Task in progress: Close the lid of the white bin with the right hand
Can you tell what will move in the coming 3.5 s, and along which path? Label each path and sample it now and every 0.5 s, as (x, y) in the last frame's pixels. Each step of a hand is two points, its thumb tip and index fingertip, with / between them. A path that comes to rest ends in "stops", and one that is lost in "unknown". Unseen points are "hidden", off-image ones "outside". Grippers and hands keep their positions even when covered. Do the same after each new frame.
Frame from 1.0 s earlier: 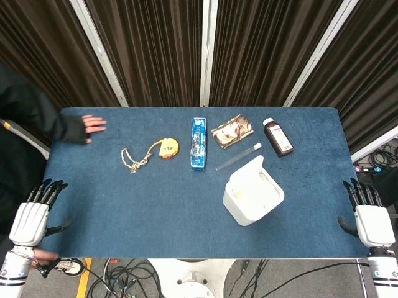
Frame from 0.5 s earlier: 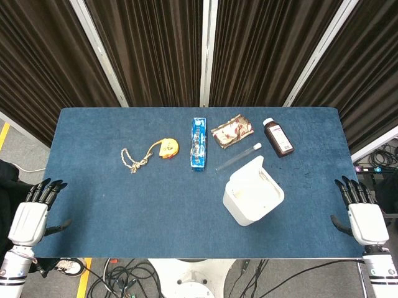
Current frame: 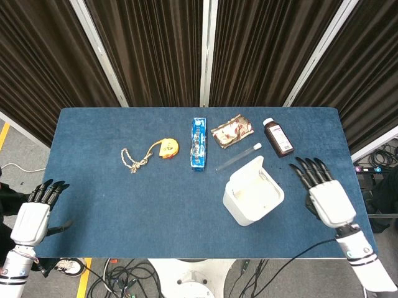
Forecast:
right robot hand: (307, 202)/(289, 165) (256, 189)/(228, 156) (256, 194)/(230, 161) (266, 207)/(240, 174) (280, 219)/(255, 186) (286, 214)/(264, 179) (321, 215)/(312, 173) (353, 223)/(360, 181)

